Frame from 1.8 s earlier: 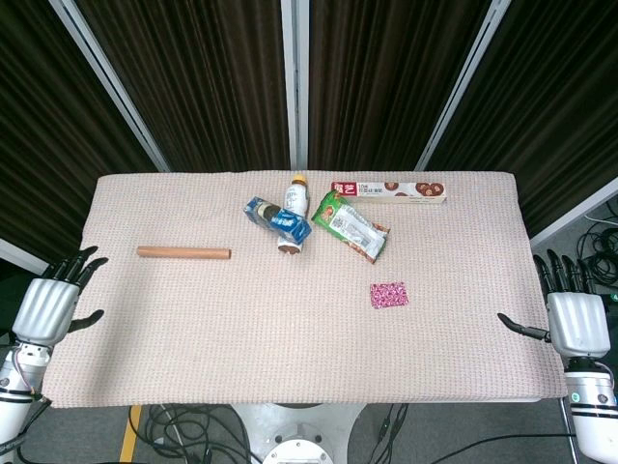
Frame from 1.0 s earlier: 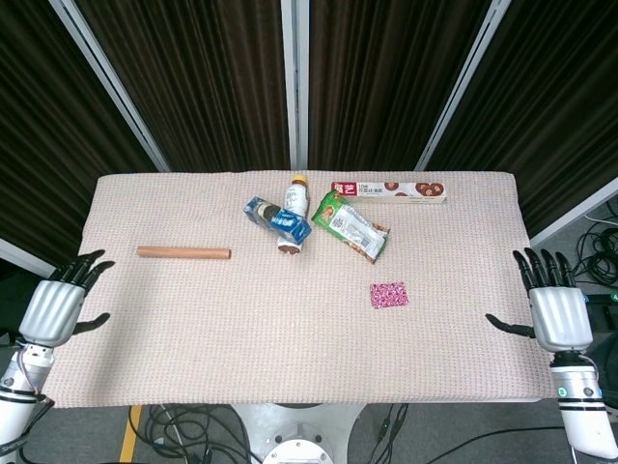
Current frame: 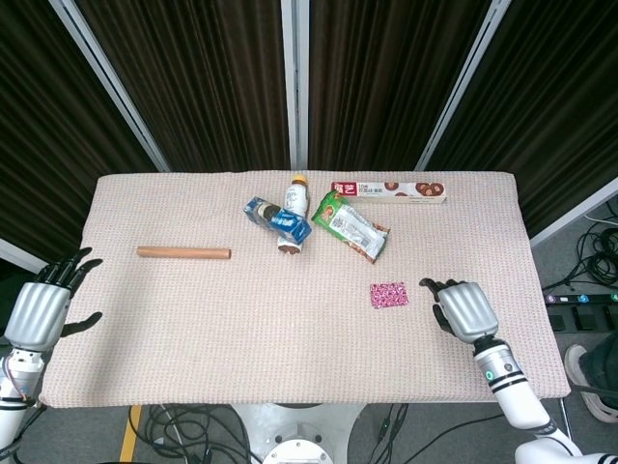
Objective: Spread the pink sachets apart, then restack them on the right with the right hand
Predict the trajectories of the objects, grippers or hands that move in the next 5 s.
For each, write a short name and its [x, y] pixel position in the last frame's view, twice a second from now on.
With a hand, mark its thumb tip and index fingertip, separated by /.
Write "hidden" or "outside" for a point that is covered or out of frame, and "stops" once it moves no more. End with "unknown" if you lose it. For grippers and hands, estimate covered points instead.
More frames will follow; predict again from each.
right robot hand: [435, 307]/[421, 283] [424, 305]/[414, 295] [422, 304]/[412, 295] [410, 306]/[400, 294] [399, 306]/[389, 293] [393, 306]/[384, 294] [393, 305]/[384, 293] [398, 305]/[388, 292] [397, 305]/[388, 292] [396, 305]/[387, 292] [406, 306]/[398, 293]

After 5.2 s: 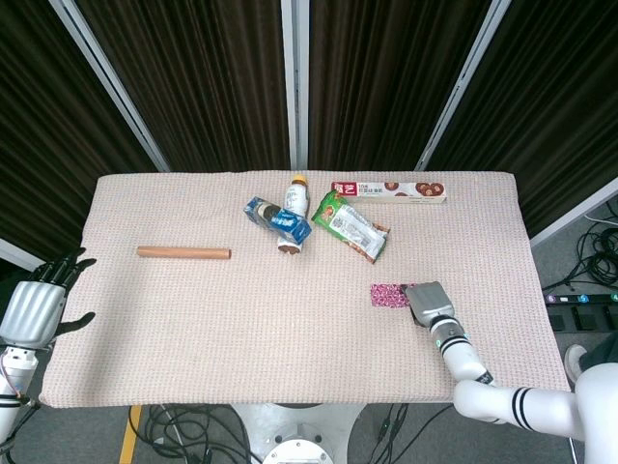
pink patterned sachet: [400, 296] [411, 296] [411, 296] [411, 296] [420, 298] [424, 299] [424, 299] [431, 299] [439, 301] stops
pink patterned sachet: [394, 296] [402, 296] [402, 296] [402, 296] [404, 296] [406, 296] [406, 296] [409, 297] stops
right robot hand: [411, 306]/[403, 293] [424, 307]/[416, 294] [415, 305]/[407, 292] [415, 307]/[408, 295] [427, 309]/[419, 296] [419, 308]/[410, 295] [412, 308]/[403, 296] [423, 309]/[415, 297] [430, 310]/[423, 298] [429, 312]/[422, 300] [424, 315]/[415, 305]

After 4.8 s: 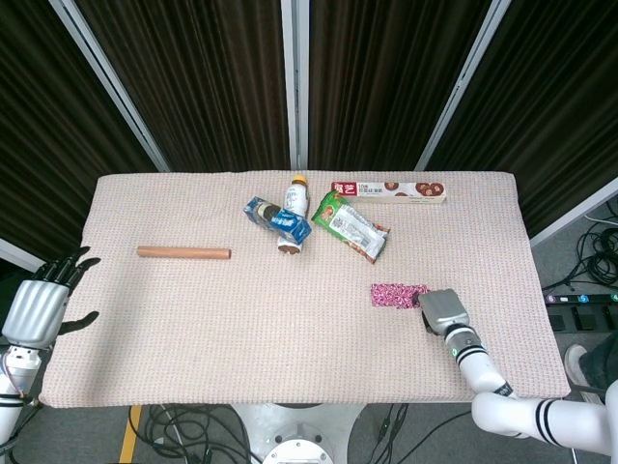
pink patterned sachet: [410, 297] [410, 297] [409, 294] [409, 288] [409, 280] [409, 275] [409, 270] stops
left robot hand: [99, 313]/[100, 260] [96, 313]/[97, 259] [93, 312]/[94, 258] [90, 311]/[91, 257] [86, 310]/[85, 255] [83, 309]/[82, 253] [82, 307]/[80, 252] [83, 305]/[81, 250] [85, 305]/[82, 251] [81, 305]/[78, 251] [79, 305]/[76, 251]
right robot hand: [424, 314]/[415, 304] [423, 316]/[416, 306] [422, 313]/[416, 305] [420, 307]/[413, 298] [417, 300]/[411, 290] [418, 295]/[412, 285] [417, 290]/[410, 280] [414, 291]/[406, 277] [407, 300]/[398, 278] [402, 306]/[393, 279] [401, 309]/[392, 280]

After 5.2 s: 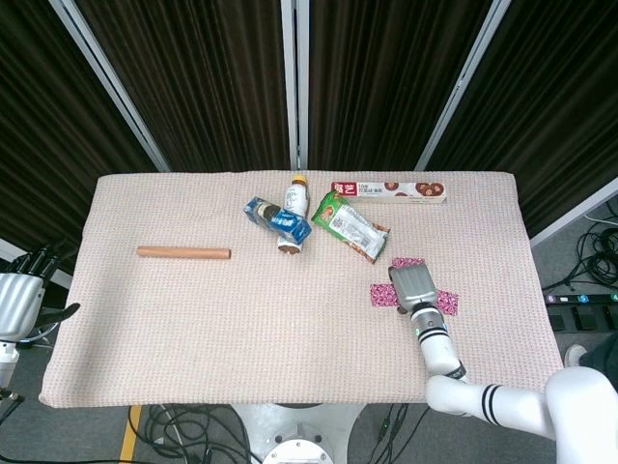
pink patterned sachet: [388, 295] [388, 295] [388, 295] [388, 297] [393, 296] [417, 284] [450, 294] [454, 298] [447, 300] [442, 301] [441, 300]
right robot hand: [400, 309]/[392, 280] [395, 310]/[388, 282] [394, 310]/[388, 284] [393, 310]/[387, 285] [398, 308]/[393, 284] [423, 298]/[420, 272] [453, 309]/[455, 282] [457, 312]/[460, 287] [453, 313]/[453, 288] [448, 314]/[449, 288] [446, 315]/[447, 288]

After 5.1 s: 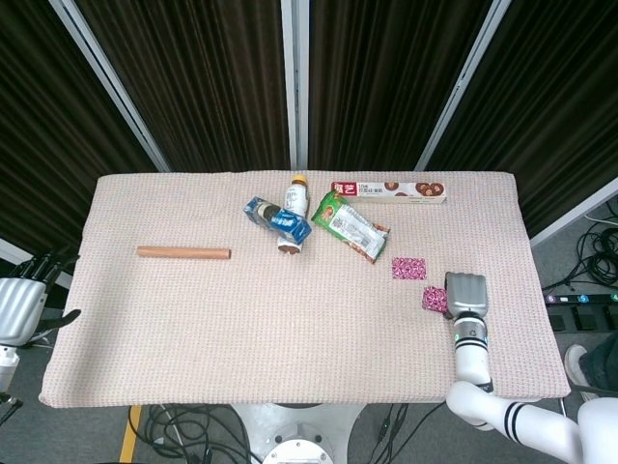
pink patterned sachet: [408, 269] [408, 269] [408, 269] [408, 269] [408, 269] [408, 269] [408, 269] [408, 269] [408, 270] [406, 267] [429, 283]
right robot hand: [446, 315]/[447, 288] [446, 315]/[447, 288] [443, 316]/[444, 287] [436, 301]/[436, 271] [426, 284]/[424, 256] [420, 280]/[417, 254] [416, 282]/[412, 255] [413, 282]/[410, 257] [412, 281]/[409, 258] [412, 280]/[409, 257] [436, 297]/[435, 273]

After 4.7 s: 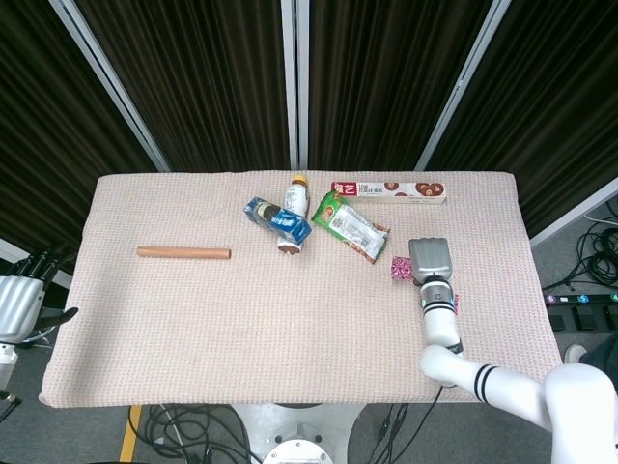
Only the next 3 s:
pink patterned sachet: [408, 269] [443, 292] [440, 300] stops
right robot hand: [415, 282]/[413, 258] [449, 306]/[449, 282] [448, 314]/[449, 289] [447, 315]/[448, 289] [446, 315]/[447, 289] [442, 313]/[443, 285] [440, 287]/[449, 247]

